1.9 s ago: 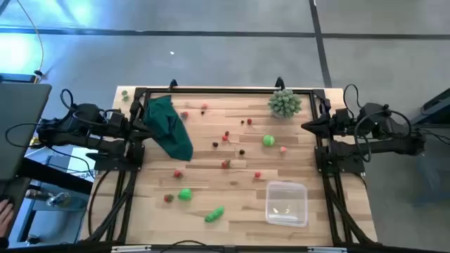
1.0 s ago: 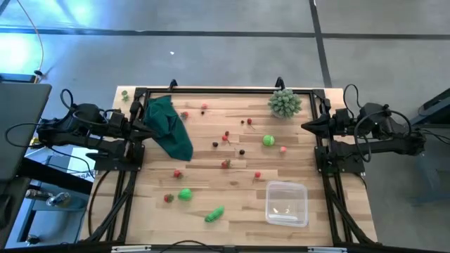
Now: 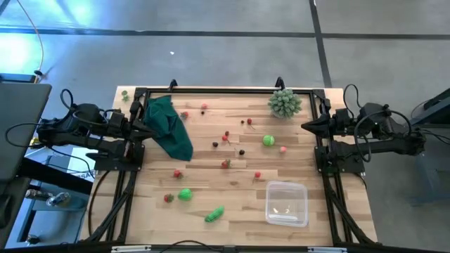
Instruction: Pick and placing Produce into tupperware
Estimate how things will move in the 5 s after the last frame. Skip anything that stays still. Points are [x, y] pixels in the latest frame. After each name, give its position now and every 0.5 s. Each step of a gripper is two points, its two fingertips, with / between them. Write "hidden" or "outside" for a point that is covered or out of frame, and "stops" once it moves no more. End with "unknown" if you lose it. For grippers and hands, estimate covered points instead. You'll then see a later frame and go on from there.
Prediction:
clear plastic container: [286, 204] [286, 204] [286, 204] [286, 204] [286, 204] [286, 204] [285, 203] [281, 201] [277, 199] [259, 183] [252, 173]
robot's left gripper: [159, 134]/[159, 134] [159, 133]/[159, 133] [160, 131]/[160, 131] [156, 117]/[156, 117] [159, 119]/[159, 119] [163, 122]/[163, 122] [165, 125]/[165, 125] stops
robot's right gripper: [300, 127]/[300, 127] [300, 127]/[300, 127] [300, 125]/[300, 125] [308, 97]/[308, 97] [304, 108]/[304, 108] [276, 159]/[276, 159] [281, 193]/[281, 193] [274, 194]/[274, 194] [259, 185]/[259, 185] [246, 164]/[246, 164] [238, 155]/[238, 155]

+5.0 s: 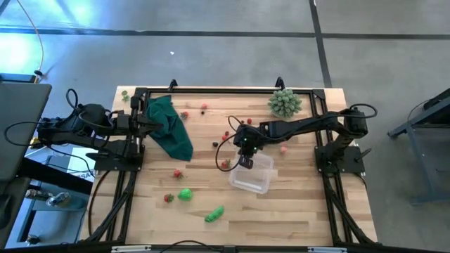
clear plastic container: [252, 173] [252, 173] [252, 173] [250, 173] [245, 172] [239, 170] stops
red toy strawberry: [226, 164] [226, 164] [226, 164] [226, 165] [222, 164] [218, 162] stops
robot's right gripper: [238, 155]/[238, 155] [237, 156]/[237, 156] [245, 168]/[245, 168] [233, 172]/[233, 172] [222, 169]/[222, 169] [220, 157]/[220, 157] [237, 130]/[237, 130] [273, 129]/[273, 129] [284, 139]/[284, 139] [273, 136]/[276, 135] [267, 133]/[273, 132]

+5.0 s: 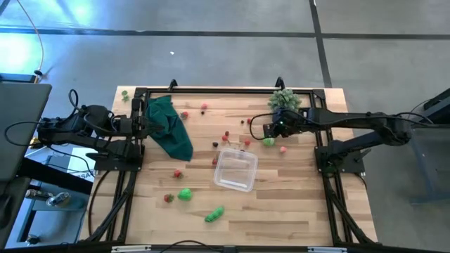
robot's right gripper: [267, 133]/[273, 132] [266, 132]/[272, 132] [266, 136]/[275, 135] [264, 141]/[273, 141] [261, 144]/[270, 144] [261, 143]/[270, 144] [260, 139]/[269, 140] [259, 137]/[269, 139] [261, 140]/[270, 141] [258, 136]/[267, 139] [257, 135]/[266, 138]

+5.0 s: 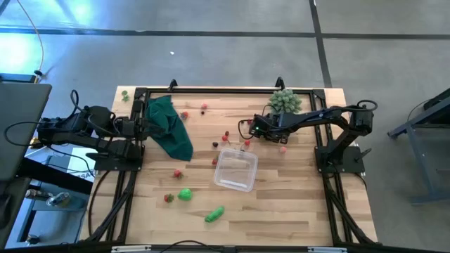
round green toy cabbage: hidden hidden hidden hidden [257, 126] [257, 126] [258, 126] [258, 126] [257, 125] [249, 126] [240, 133]
robot's right gripper: [257, 135]/[266, 138] [258, 132]/[266, 136] [256, 129]/[263, 134] [257, 124]/[264, 130] [253, 125]/[259, 131] [252, 125]/[259, 131] [253, 124]/[260, 130] [253, 125]/[259, 130] [252, 125]/[258, 129] [242, 120]/[249, 121] [235, 141]/[239, 136]

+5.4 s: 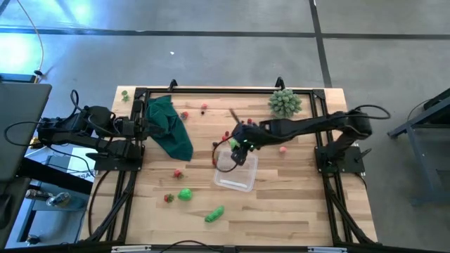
round green toy cabbage: [235, 144] hidden hidden hidden hidden [233, 168] stops
robot's right gripper: [232, 153]/[236, 145] [231, 169]/[235, 161] [232, 174]/[237, 167] [231, 173]/[237, 165] [232, 159]/[241, 151] [265, 142]/[278, 138] [276, 148]/[287, 150] [277, 148]/[288, 150] [275, 150]/[287, 151] stops

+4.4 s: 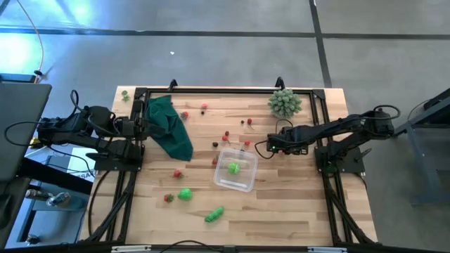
small pink toy fruit: [283, 150] hidden hidden hidden hidden hidden hidden hidden hidden hidden [247, 170]
robot's right gripper: [275, 150]/[287, 151] [277, 149]/[285, 150] [277, 151]/[283, 152] [276, 150]/[282, 151] [273, 148]/[278, 149] [256, 139]/[261, 139] [245, 144]/[248, 140] [241, 163]/[244, 158] [241, 170]/[245, 165] stops

